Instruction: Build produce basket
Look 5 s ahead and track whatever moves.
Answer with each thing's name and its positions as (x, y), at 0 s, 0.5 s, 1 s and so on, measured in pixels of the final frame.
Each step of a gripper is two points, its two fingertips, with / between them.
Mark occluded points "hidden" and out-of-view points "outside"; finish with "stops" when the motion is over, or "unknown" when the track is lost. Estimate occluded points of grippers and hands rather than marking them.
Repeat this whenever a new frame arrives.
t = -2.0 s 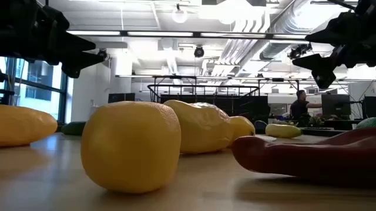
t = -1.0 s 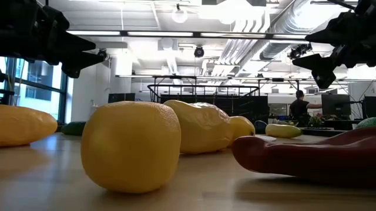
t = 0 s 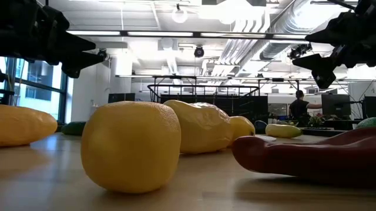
robot's right gripper: (304, 43)/(293, 62) (304, 43)/(293, 62) (304, 42)/(293, 62) (305, 43)/(296, 68) (323, 62)/(332, 86) (334, 97)/(363, 112) (353, 117)/outside (366, 135)/outside outside (338, 102)/(350, 104) (268, 38)/(275, 42)

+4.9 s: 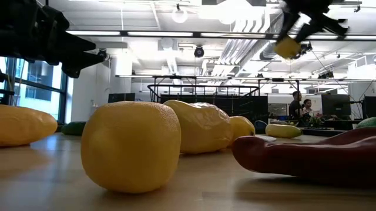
small yellow fruit: (287, 47) (251, 45) (236, 65) (226, 91) hidden hidden hidden hidden hidden hidden hidden
robot's left gripper: (105, 60)/(98, 50) (104, 62)/(99, 48) (104, 65)/(101, 46) (104, 66)/(101, 48) (104, 71)/(102, 45) (103, 69)/(101, 40) (96, 54)/(100, 23) (73, 67)/(87, 35) (29, 101)/(53, 78) (21, 105)/(49, 86) (7, 120)/(38, 109)
robot's right gripper: (276, 45)/(283, 49) (242, 36)/(247, 40) (224, 71)/(229, 74) (218, 89)/(226, 93) (220, 90)/(228, 95) (224, 89)/(235, 95) (224, 69)/(235, 77) (223, 62)/(234, 70) (224, 62)/(235, 70) (228, 66)/(239, 73) (230, 67)/(241, 74)

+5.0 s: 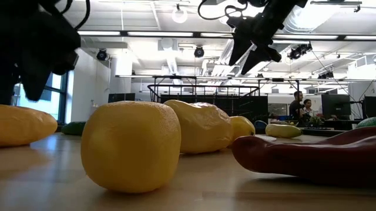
orange sweet potato: (15, 125) (15, 125) (76, 76) (133, 43) (160, 48) (168, 70) (177, 91) hidden hidden hidden hidden
robot's left gripper: (7, 120)/(38, 109) (5, 141)/(33, 137) (70, 100)/(89, 88) (143, 49)/(155, 37) (160, 50)/(170, 41) (172, 77)/(182, 70) (172, 96)/(185, 86) (173, 82)/(186, 73) (157, 59)/(168, 51) (144, 48)/(151, 37) (144, 45)/(150, 34)
robot's right gripper: (230, 67)/(241, 74) (232, 68)/(242, 75) (231, 67)/(241, 75) (231, 64)/(243, 71) (238, 58)/(249, 64) (243, 65)/(254, 69) (246, 68)/(257, 71) (252, 71)/(263, 74) (263, 63)/(277, 70) (297, 61)/(319, 67) (360, 94)/outside

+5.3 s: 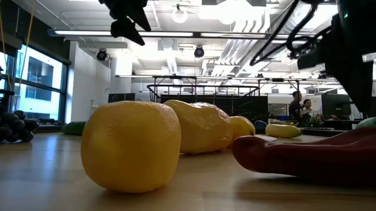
green avocado: (371, 128) hidden hidden hidden (253, 53) (224, 57) (213, 72) (207, 90) hidden hidden hidden
robot's left gripper: (144, 45)/(150, 33) (142, 45)/(148, 34) (125, 55)/(131, 52) (107, 64)/(112, 63) (92, 81)/(89, 80) (93, 95)/(79, 95) (94, 106)/(79, 107) (89, 118)/(73, 120) (82, 127)/(67, 130) (78, 128)/(71, 129) (74, 127)/(67, 128)
robot's right gripper: (369, 115)/outside outside outside (329, 104)/(343, 104) (238, 37)/(244, 43) (218, 53)/(223, 57) (205, 84)/(210, 88) (203, 88)/(210, 95) (201, 87)/(208, 93) (197, 81)/(203, 87) (196, 78)/(204, 88)

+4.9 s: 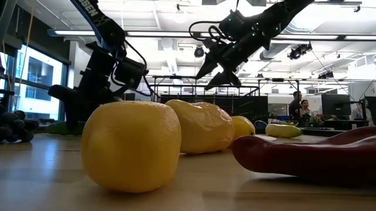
green cucumber: (72, 128) (110, 99) (148, 70) (186, 41) (204, 67) (215, 89) (220, 103) hidden hidden hidden hidden
robot's left gripper: (76, 128)/(70, 129) (84, 111)/(80, 112) (133, 63)/(134, 62) (186, 42)/(190, 38) (205, 72)/(210, 68) (211, 79)/(217, 74) (209, 81)/(219, 72) (188, 61)/(196, 53) (147, 47)/(152, 40) (135, 36)/(138, 27) (131, 31)/(133, 20)
robot's right gripper: (196, 79)/(204, 88) (204, 61)/(212, 71) (219, 53)/(228, 62) (225, 55)/(235, 63) (227, 57)/(237, 63) (227, 57)/(237, 63) (228, 58)/(238, 64) (223, 53)/(232, 62) (244, 31)/(247, 50) (298, 6)/(285, 43) outside/(327, 106)

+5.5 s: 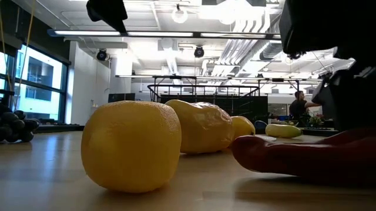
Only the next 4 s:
long red pepper: (317, 156) (310, 119) (273, 50) (229, 28) (218, 42) (212, 66) (214, 97) hidden hidden
robot's left gripper: (126, 35)/(127, 24) (126, 34)/(127, 24) (126, 34)/(127, 24) (129, 40)/(133, 31) (133, 50)/(140, 44) (132, 55)/(140, 51) (132, 55)/(140, 51) (131, 56)/(142, 48) (141, 48)/(153, 36)
robot's right gripper: outside/(372, 173) outside (290, 36)/(289, 46) (229, 28)/(229, 33) (216, 47)/(216, 48) (222, 77)/(221, 76) (224, 99)/(222, 97) (229, 99)/(225, 95) (231, 78)/(231, 76)

